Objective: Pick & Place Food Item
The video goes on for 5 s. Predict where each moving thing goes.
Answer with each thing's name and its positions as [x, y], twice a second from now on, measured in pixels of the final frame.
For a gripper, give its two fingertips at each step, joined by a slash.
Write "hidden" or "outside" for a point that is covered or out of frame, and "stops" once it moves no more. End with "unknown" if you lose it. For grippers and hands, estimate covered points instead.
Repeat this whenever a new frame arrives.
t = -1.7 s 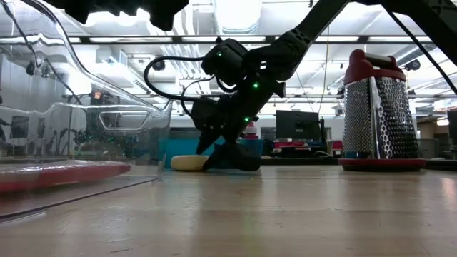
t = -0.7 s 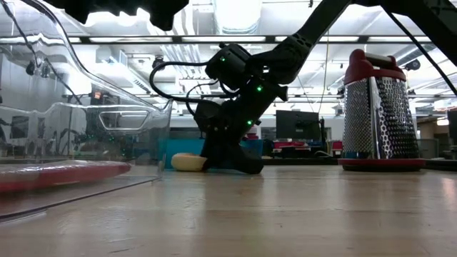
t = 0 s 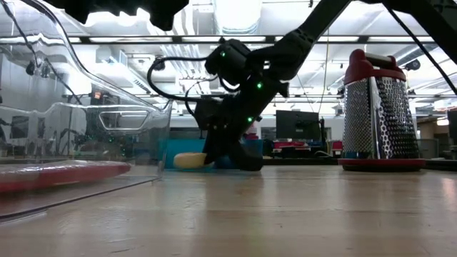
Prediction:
tan toy donut: [193, 161] [228, 128] [288, 95] [368, 61] [449, 27] hidden hidden hidden hidden hidden hidden
robot's right gripper: [204, 162]/[202, 159] [239, 140]/[236, 137] [301, 91]/[297, 92] [389, 32]/[384, 38] outside outside outside outside outside outside outside

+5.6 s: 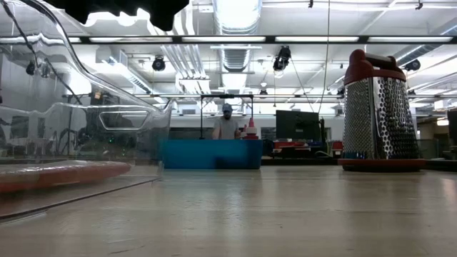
robot's right gripper: outside outside outside outside outside outside outside outside/[453, 158] [444, 122]/[425, 137] [397, 82]/[387, 103] [388, 103]/[374, 127]

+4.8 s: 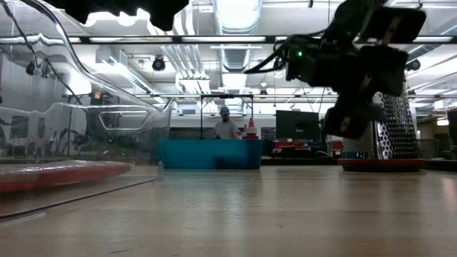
robot's right gripper: [397, 94]/[385, 116] [391, 109]/[370, 131] [410, 112]/[382, 136] [396, 125]/[366, 145] [376, 130]/[345, 145] [384, 122]/[350, 139] [416, 130]/[370, 150] [429, 146]/[378, 163] outside/[402, 187] outside/[446, 180] outside

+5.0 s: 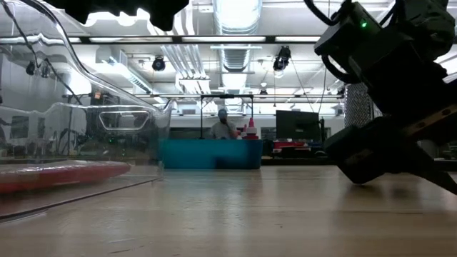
pink frosted toy donut: hidden hidden hidden hidden hidden hidden [456, 161] [455, 169] [453, 178] [451, 186] [451, 186]
robot's right gripper: outside outside outside outside outside outside outside outside [455, 138]/[441, 145] [407, 140]/[398, 145] [449, 111]/[420, 132]

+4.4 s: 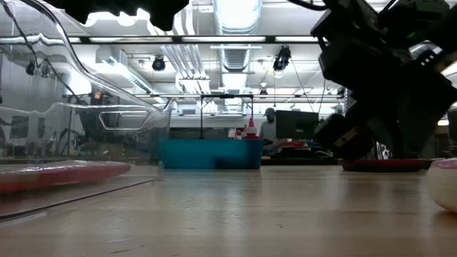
pink frosted toy donut: [451, 186] [451, 186] [451, 186] [451, 186] [451, 186] [450, 188] [449, 189] [447, 190] [448, 186] [446, 180] [428, 165]
robot's right gripper: [420, 152]/[410, 158] [433, 123]/[411, 137] [451, 95]/[398, 135] outside/[402, 188] outside/[430, 188] outside/[437, 204] outside/[447, 205] outside outside outside [432, 162]/[428, 164]

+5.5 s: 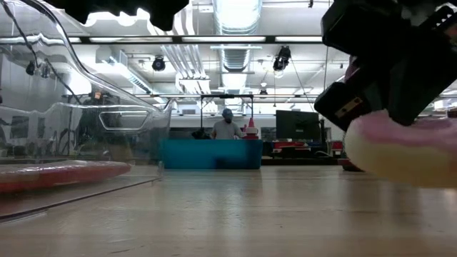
pink frosted toy donut: [411, 149] [402, 130] [393, 111] [424, 92] [446, 69] hidden hidden hidden hidden hidden hidden
robot's right gripper: [396, 125]/[393, 127] [382, 107]/[380, 107] [387, 86]/[385, 87] [427, 65]/[424, 65] [450, 50]/[447, 50] outside outside outside outside outside outside

